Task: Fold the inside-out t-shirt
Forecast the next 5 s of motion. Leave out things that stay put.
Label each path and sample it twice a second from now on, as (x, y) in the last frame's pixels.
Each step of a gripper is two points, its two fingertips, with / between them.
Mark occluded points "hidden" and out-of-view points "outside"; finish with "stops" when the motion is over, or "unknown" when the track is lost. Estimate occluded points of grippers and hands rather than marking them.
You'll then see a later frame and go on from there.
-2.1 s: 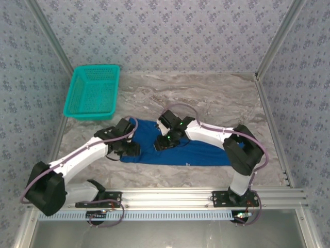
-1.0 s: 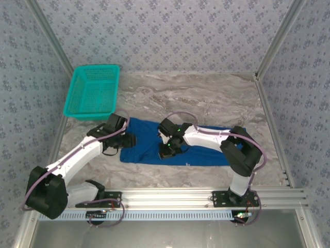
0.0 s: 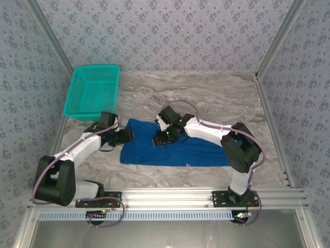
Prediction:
blue t-shirt: (185, 145) (185, 145) (185, 145) (186, 145) (187, 146) (179, 145) (172, 144) (183, 145) (201, 146) (206, 145) (203, 143)
robot's left gripper: (123, 141)/(132, 137) (123, 141)/(134, 137) (127, 140)/(135, 136) (138, 141)/(144, 139) (140, 142)/(143, 142) (135, 140)/(135, 140) (120, 137)/(120, 137) (162, 128)/(162, 128) (201, 132)/(201, 132) (199, 125)/(199, 125) (192, 126)/(192, 126)
robot's right gripper: (155, 143)/(160, 142) (157, 141)/(161, 141) (159, 145)/(162, 144) (158, 145)/(162, 145) (158, 146)/(162, 145) (159, 144)/(163, 143) (176, 126)/(180, 125) (207, 116)/(212, 116) (229, 118)/(234, 119) (223, 134)/(227, 136) (205, 142)/(209, 143)

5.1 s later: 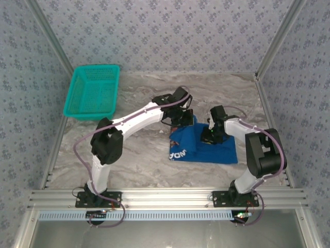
blue t-shirt: (202, 143) (196, 140) (193, 139) (194, 139) (197, 139) (200, 139) stops
robot's left gripper: (191, 124)/(191, 124) (186, 121)/(186, 121) (192, 121)/(192, 121) (196, 123)/(196, 123) (207, 127)/(210, 126) (225, 134)/(232, 132) (199, 128)/(207, 128) (189, 131)/(199, 130) (202, 137)/(211, 137) (226, 149)/(234, 151) (185, 132)/(194, 133)
robot's right gripper: (202, 141)/(206, 142) (193, 134)/(197, 135) (208, 126)/(212, 128) (216, 129)/(220, 130) (224, 129)/(228, 131) (236, 129)/(241, 131) (231, 128)/(238, 132) (225, 129)/(232, 132) (227, 129)/(234, 132) (242, 125)/(249, 129) (225, 131)/(231, 134)

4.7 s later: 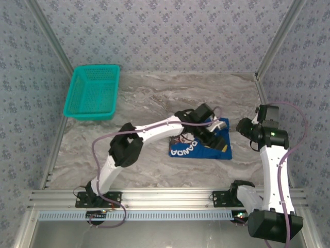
blue t-shirt: (201, 139) (200, 139) (199, 139) (196, 139) (188, 139) (180, 138) (180, 139) (180, 139) (179, 138) (177, 135) (177, 116)
robot's left gripper: (216, 148)/(224, 150) (184, 133)/(193, 135) (178, 144)/(187, 147) (176, 145)/(185, 150) (174, 152)/(183, 155) (178, 138)/(189, 142) (167, 108)/(177, 109) (172, 111)/(180, 112) (175, 112)/(181, 112) (176, 112)/(177, 112) (174, 97)/(174, 97)
robot's right gripper: (241, 126)/(248, 130) (211, 140)/(217, 142) (223, 149)/(228, 151) (216, 144)/(221, 147) (206, 137)/(211, 139) (197, 111)/(205, 112) (209, 122)/(218, 127) (206, 125)/(213, 130) (202, 122)/(207, 126) (199, 120)/(201, 121) (198, 98)/(198, 98)

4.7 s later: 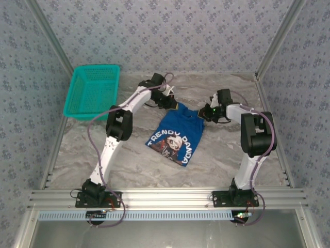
blue t-shirt: (176, 134) (178, 104) (179, 101) (178, 127) (178, 132) (179, 127) (179, 123) (180, 120) (182, 116) stops
robot's left gripper: (177, 109)/(177, 109) (171, 77)/(171, 77) (165, 91)/(165, 91) (162, 128)/(162, 128) (166, 125)/(166, 125) (164, 120)/(164, 120) (164, 115)/(165, 115) (165, 108)/(165, 108) (167, 105)/(167, 105) (161, 104)/(167, 103) (167, 102)/(175, 103)
robot's right gripper: (198, 115)/(199, 116) (197, 82)/(198, 82) (188, 89)/(189, 89) (188, 130)/(189, 130) (194, 125)/(195, 125) (192, 118)/(194, 118) (194, 116)/(196, 116) (195, 108)/(196, 108) (196, 109)/(198, 110) (199, 103)/(206, 104) (193, 104)/(200, 105)

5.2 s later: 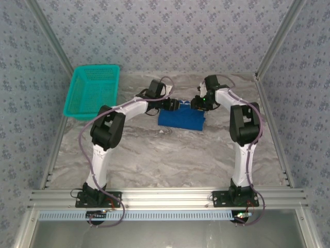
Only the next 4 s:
blue t-shirt: (182, 115) (181, 112) (182, 112) (195, 110) (224, 104) (225, 100) (225, 96) stops
robot's left gripper: (171, 105)/(178, 106) (165, 104)/(173, 105) (151, 101)/(161, 100) (141, 112)/(152, 110) (139, 114)/(150, 113) (138, 115)/(149, 114) (114, 114)/(132, 113) (87, 124)/(105, 120) (92, 121)/(109, 119)
robot's right gripper: (192, 107)/(197, 109) (194, 103)/(200, 104) (170, 106)/(178, 106) (180, 114)/(188, 114) (214, 105)/(222, 105) (216, 98)/(224, 96) (208, 93)/(226, 91) (226, 128)/(245, 131) (223, 120)/(241, 122)

